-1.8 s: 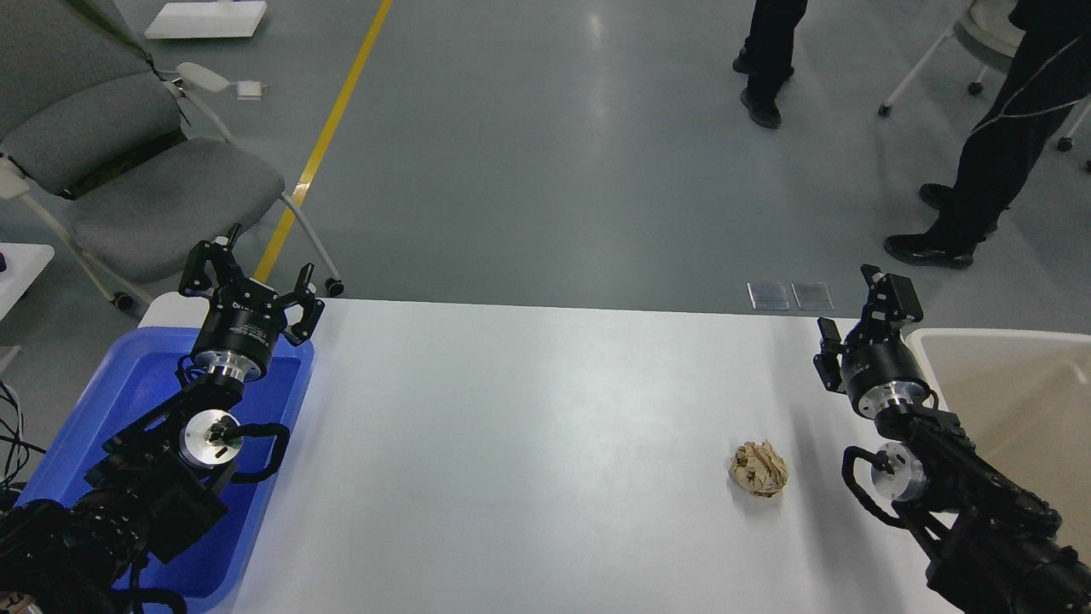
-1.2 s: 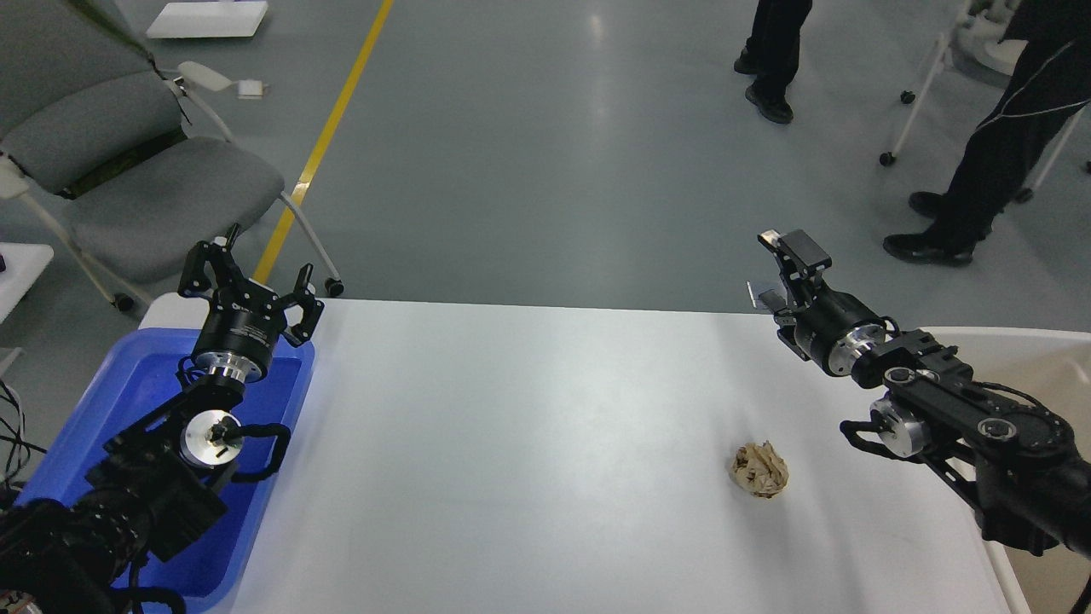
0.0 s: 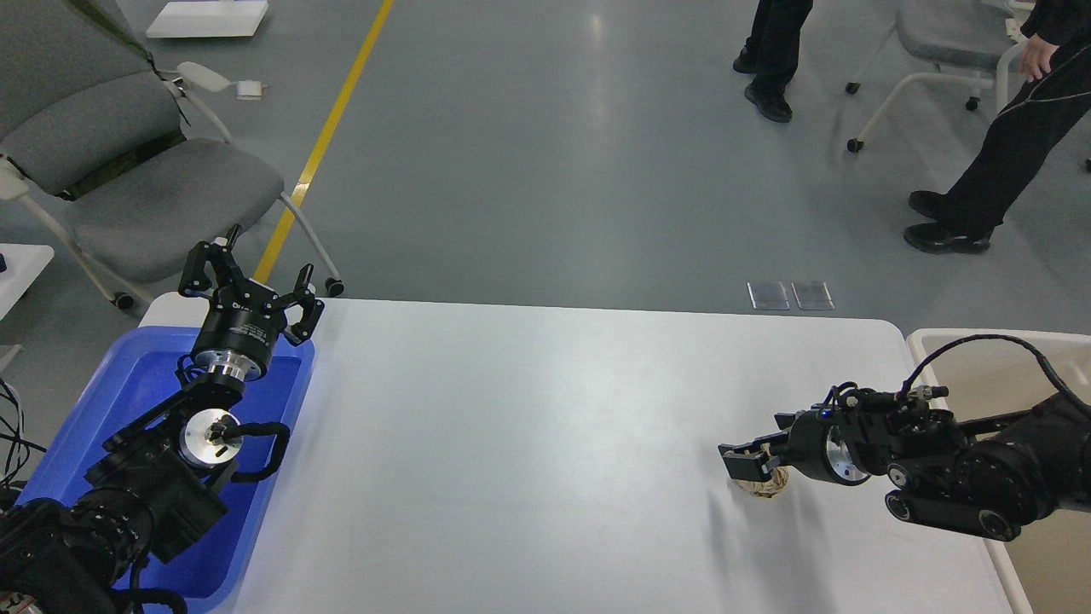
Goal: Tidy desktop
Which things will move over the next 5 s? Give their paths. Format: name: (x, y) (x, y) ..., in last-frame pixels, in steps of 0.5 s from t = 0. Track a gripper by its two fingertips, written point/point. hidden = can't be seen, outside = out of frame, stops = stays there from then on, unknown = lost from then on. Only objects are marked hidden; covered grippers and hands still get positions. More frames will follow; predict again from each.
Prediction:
crumpled brown paper ball: (759, 469) (759, 469) (759, 468) (762, 461) (771, 451) (779, 440) (810, 381) (844, 328) (940, 337) (1057, 360) hidden
robot's right gripper: (712, 439)/(762, 411) (714, 461)/(763, 432) (711, 469)/(759, 439) (740, 452)/(740, 452) (739, 469)/(739, 469) (745, 436)/(745, 436) (775, 373)/(775, 373) (804, 316)/(804, 316) (881, 323)/(881, 323) (1033, 343)/(1033, 343) outside

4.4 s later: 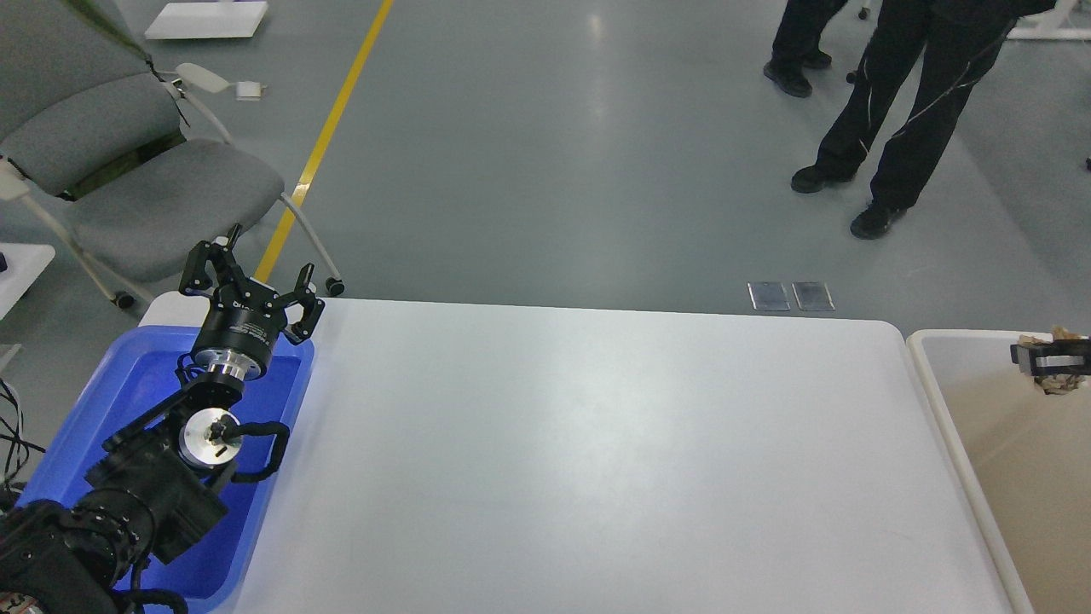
crumpled brown paper ball: (1057, 360) hidden hidden (1089, 491) (1081, 487) hidden hidden hidden hidden hidden hidden
robot's right gripper: (1013, 337)/(1013, 337) outside outside outside outside outside outside outside/(1045, 395) (990, 256)/(925, 305) (913, 239)/(847, 279) (848, 242)/(797, 286)

